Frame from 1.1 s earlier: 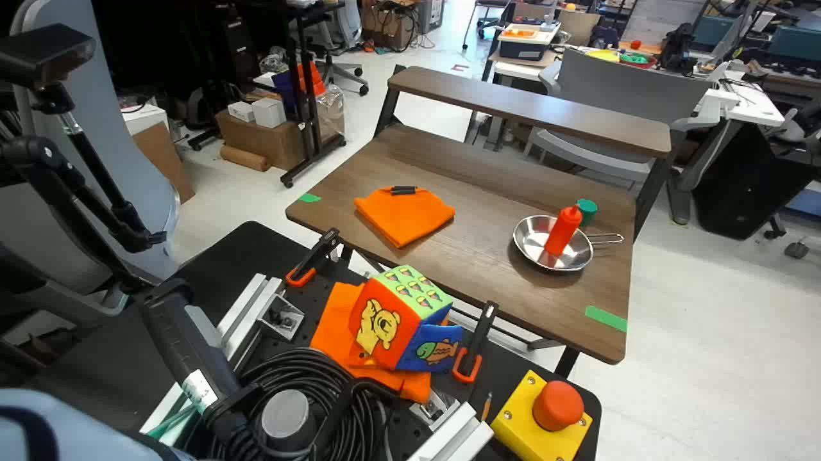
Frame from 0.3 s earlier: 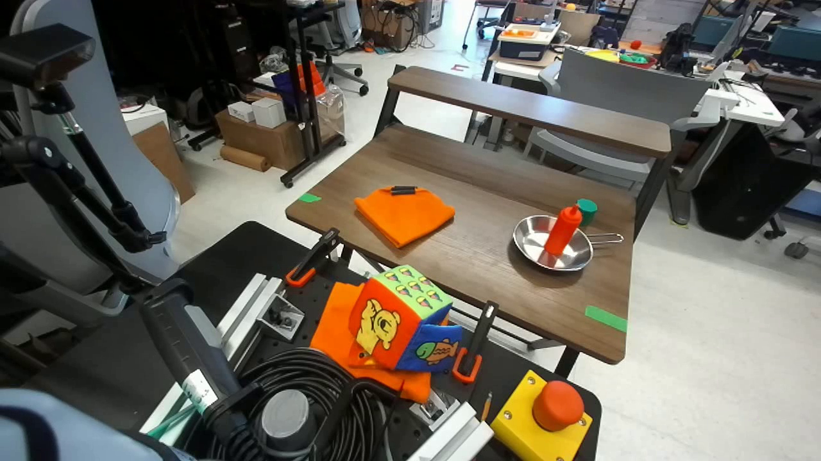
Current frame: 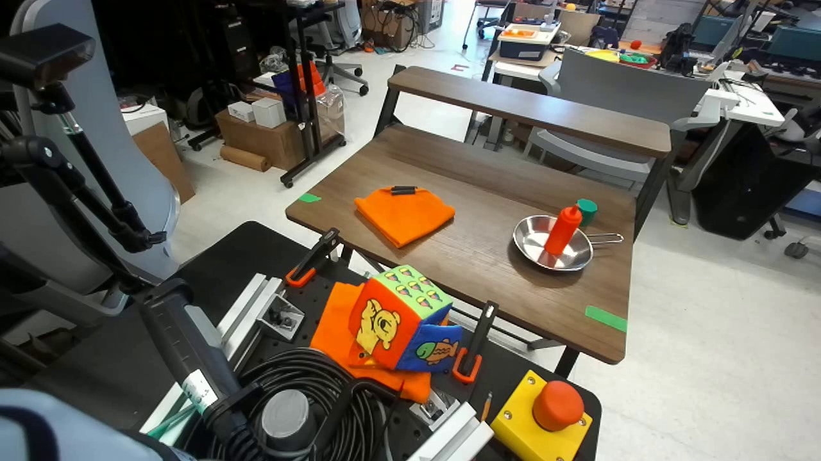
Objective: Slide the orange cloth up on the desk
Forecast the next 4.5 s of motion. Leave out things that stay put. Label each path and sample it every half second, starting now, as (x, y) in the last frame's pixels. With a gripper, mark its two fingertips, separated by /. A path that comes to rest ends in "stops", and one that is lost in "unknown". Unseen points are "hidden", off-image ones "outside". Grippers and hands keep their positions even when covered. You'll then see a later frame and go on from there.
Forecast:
orange cloth: (404, 214) (404, 214) (404, 214) (404, 214) (404, 214) (404, 214) (437, 190) (459, 171) (461, 163) (458, 161)
gripper: outside (546, 35)/(460, 34) (483, 100)/(426, 88) (431, 146)/(384, 131) (410, 191)/(370, 173) (410, 216)/(375, 198) (442, 203)/(413, 186) (466, 182)/(441, 167) (462, 165)/(435, 152) (450, 149)/(419, 138)

